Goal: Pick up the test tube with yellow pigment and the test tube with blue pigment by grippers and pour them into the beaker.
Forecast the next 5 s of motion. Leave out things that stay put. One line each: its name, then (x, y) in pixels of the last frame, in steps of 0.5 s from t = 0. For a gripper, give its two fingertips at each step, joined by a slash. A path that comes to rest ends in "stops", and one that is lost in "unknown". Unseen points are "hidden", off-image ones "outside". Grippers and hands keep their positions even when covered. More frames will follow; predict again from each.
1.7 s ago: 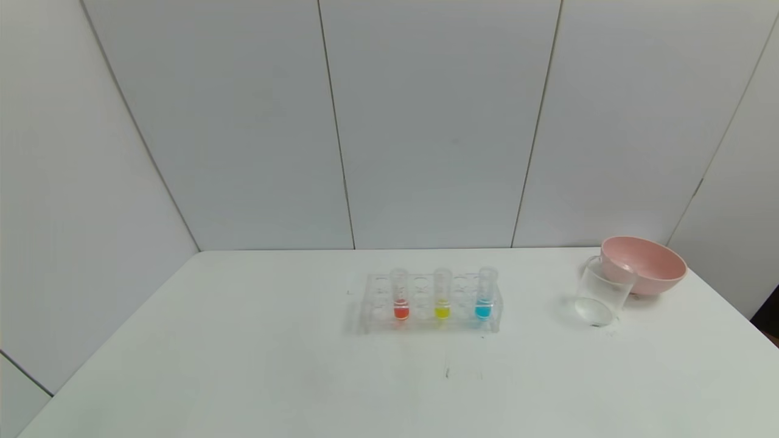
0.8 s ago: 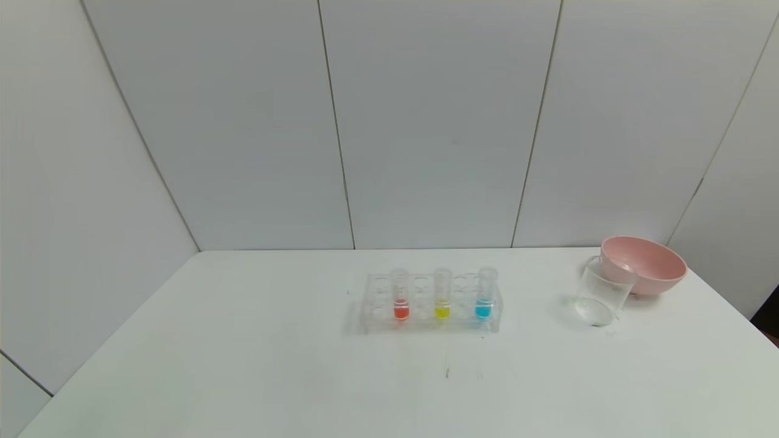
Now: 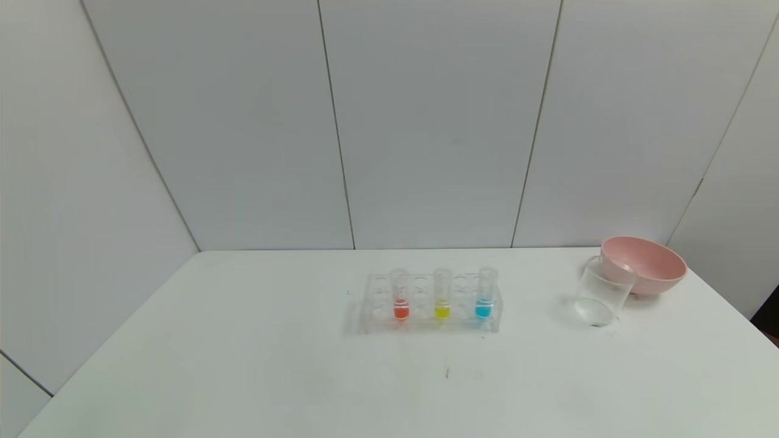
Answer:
robot's right gripper: outside outside (712, 301)/outside (594, 284)/(665, 280) (477, 307)/(545, 296) (408, 331)/(475, 314) (402, 320)/(466, 307) (402, 300)/(462, 292) (406, 280)/(461, 274) (410, 271)/(463, 267) (409, 275)/(463, 268)

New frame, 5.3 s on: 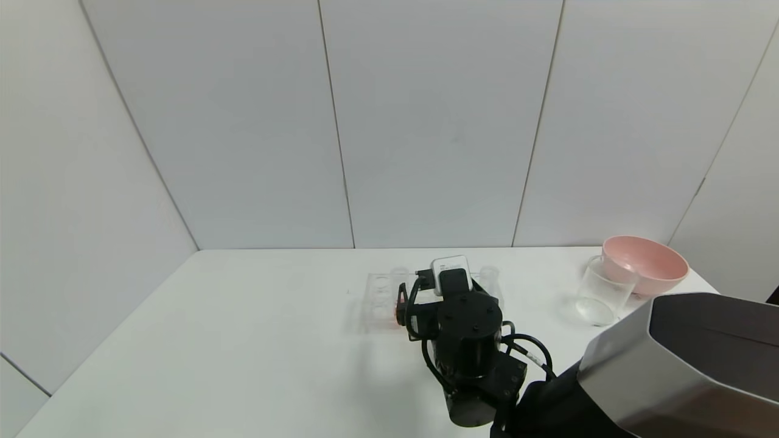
test tube with yellow pigment: hidden (442, 297) hidden hidden hidden hidden hidden hidden hidden hidden (479, 281)
robot's right gripper: (407, 285)/(465, 277) (408, 298)/(470, 287) (420, 292)/(480, 285) (418, 278)/(473, 273) (418, 273)/(470, 268) (433, 273)/(459, 271) (438, 271)/(454, 270) (437, 258)/(454, 257) (435, 241)/(453, 238) (432, 245)/(451, 241) (448, 261)/(466, 253)

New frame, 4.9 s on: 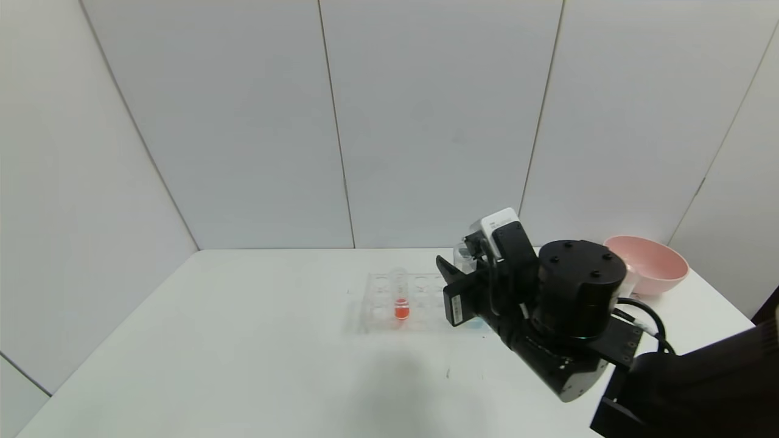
test tube with yellow pigment: (466, 277) (566, 304) (654, 282) (673, 257) (680, 244) (681, 237) (681, 237) (685, 242) (677, 245) (669, 248) (665, 249)
robot's right gripper: (443, 258)/(461, 251) (532, 292)/(544, 281) (618, 274)/(626, 262) (640, 247)/(647, 237) (648, 240)/(654, 230) (652, 235)/(657, 224) (646, 244)/(649, 231) (654, 252)/(655, 238) (649, 260)/(648, 245) (647, 265)/(646, 250) (642, 263)/(640, 248)

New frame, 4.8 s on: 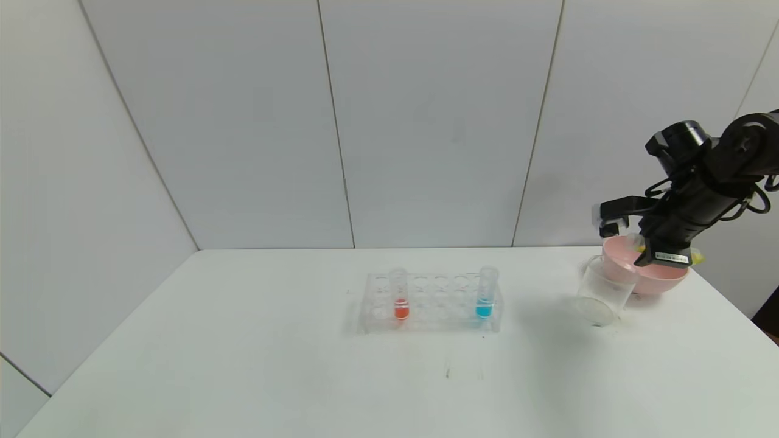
test tube with yellow pigment: (665, 249) (667, 248) (677, 244) (687, 240) (666, 225) (643, 208) (630, 187) (646, 204) (683, 231) (699, 234) (689, 232)
robot's right gripper: (640, 264)/(639, 249) (645, 264)/(643, 248) (651, 263)/(648, 247) (664, 258)/(659, 242) (664, 258)/(658, 242) (620, 241)/(622, 227) (597, 174)/(609, 170) (624, 173)/(640, 171) (662, 215)/(679, 215) (693, 213)/(711, 214) (673, 208)/(689, 210)

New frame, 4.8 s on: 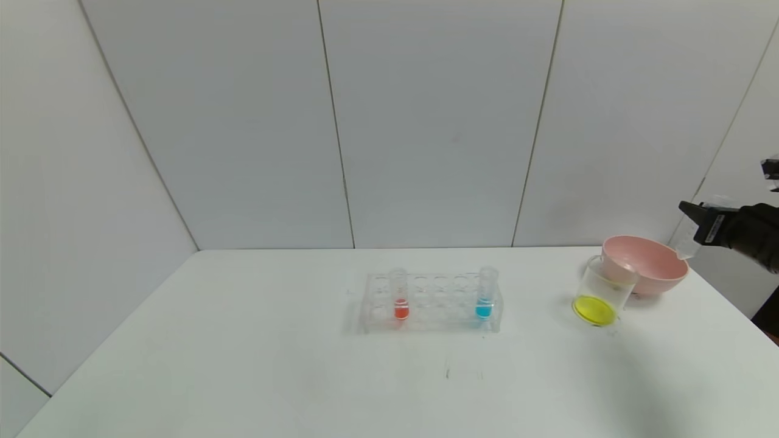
test tube with yellow pigment: (699, 229) (675, 236) (651, 244) (643, 258) hidden hidden hidden (646, 266) stops
robot's right gripper: (686, 209)/(703, 210) (652, 207)/(667, 208) (632, 217)/(647, 218) (619, 216)/(651, 217) (576, 206)/(618, 206) (529, 219)/(576, 218) (526, 261)/(584, 257) (511, 303)/(579, 296) (484, 326)/(552, 315) (462, 302)/(521, 292) (462, 277)/(516, 271)

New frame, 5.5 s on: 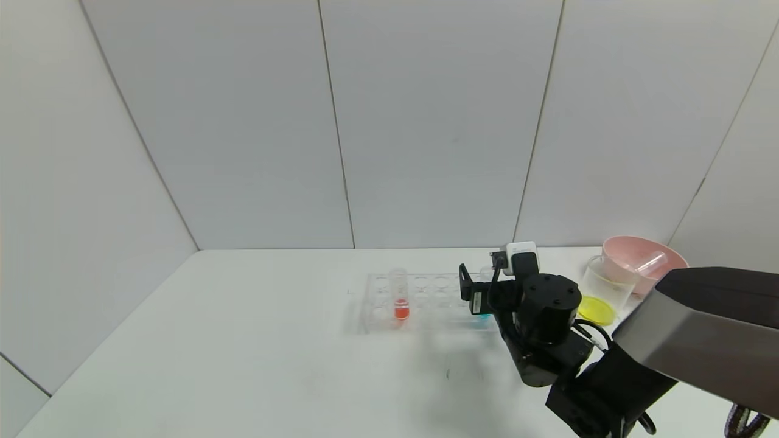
test tube with blue pigment: (486, 296) (486, 296) (486, 296) hidden hidden hidden (550, 277) (608, 273) (658, 257) (709, 241) (707, 236)
robot's right gripper: (465, 266)/(516, 262) (480, 267)/(502, 265) (484, 266)/(500, 264) (487, 252)/(503, 251) (491, 236)/(508, 234) (496, 235)/(514, 233) (521, 247)/(537, 241) (617, 259)/(626, 250) (661, 245)/(668, 235) (681, 228)/(686, 216) (675, 227)/(680, 215)

